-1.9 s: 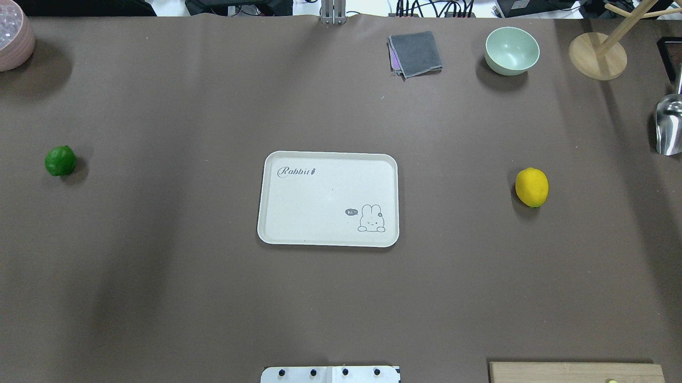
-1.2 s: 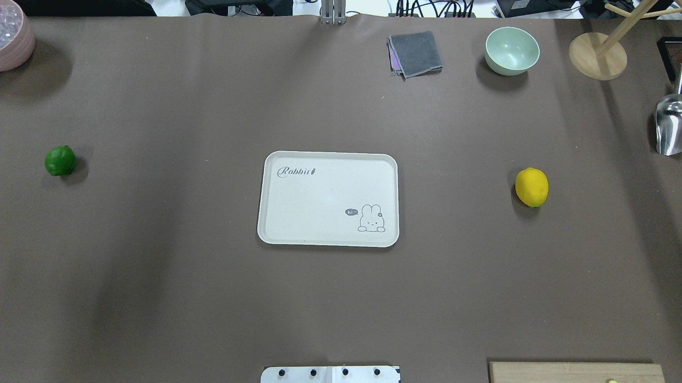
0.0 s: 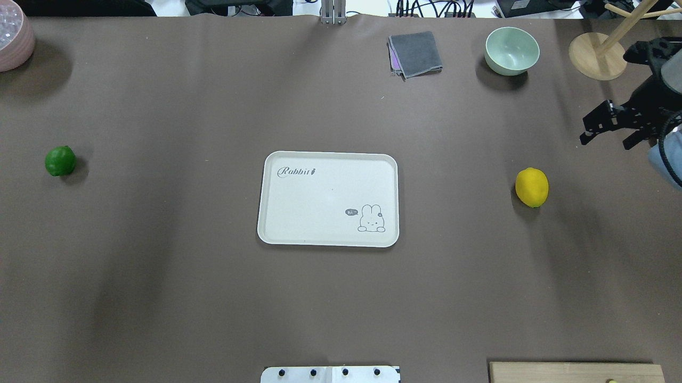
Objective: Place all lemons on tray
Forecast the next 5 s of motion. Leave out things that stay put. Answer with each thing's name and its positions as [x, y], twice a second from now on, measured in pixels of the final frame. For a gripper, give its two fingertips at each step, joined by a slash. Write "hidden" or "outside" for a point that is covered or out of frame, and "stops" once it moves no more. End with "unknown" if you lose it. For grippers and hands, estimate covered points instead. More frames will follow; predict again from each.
yellow lemon: [532, 187] [532, 187] [532, 187] [532, 187] [534, 188] [524, 176] [482, 158] [432, 165] [393, 176] [380, 190] [379, 194]
robot's left gripper: outside outside outside/[28, 127] [9, 142]/[50, 151] [8, 148]/[48, 159] [20, 152]/[57, 161] [24, 153]/[61, 161] [31, 154]/[66, 161] [35, 156]/[70, 162] [36, 159]/[69, 165] [47, 160]/[66, 163]
robot's right gripper: [584, 142]/[625, 147] [541, 152]/[580, 154] [525, 169]/[562, 169] [515, 185]/[551, 183] [518, 192]/[551, 188] [515, 184]/[539, 182] [469, 161]/[493, 160] [418, 168]/[444, 168] [380, 179]/[405, 178] [365, 195]/[391, 193] [365, 198]/[391, 195]

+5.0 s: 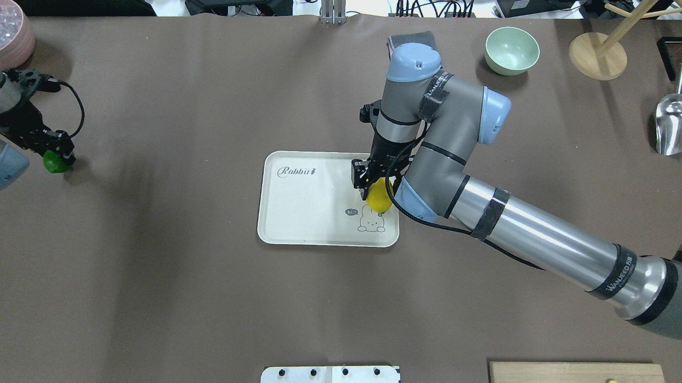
green lemon: [58, 159] [61, 142] [103, 122] [198, 143] [267, 163] [283, 180] [297, 191] stops
robot's left gripper: [48, 161]/[66, 164] [49, 144]/[67, 146] [98, 126]/[116, 124] [203, 146]/[222, 144] [259, 166]/[279, 165] [280, 187]/[300, 188] [282, 190]/[304, 191] [264, 172]/[300, 172] [198, 123]/[238, 120] [67, 85]/[113, 95] outside
robot's right gripper: [365, 198]/[391, 195] [362, 183]/[399, 180] [401, 148]/[437, 147] [474, 166]/[508, 163] [552, 193]/[584, 184] [626, 170]/[662, 162] [677, 152]/outside outside outside outside outside

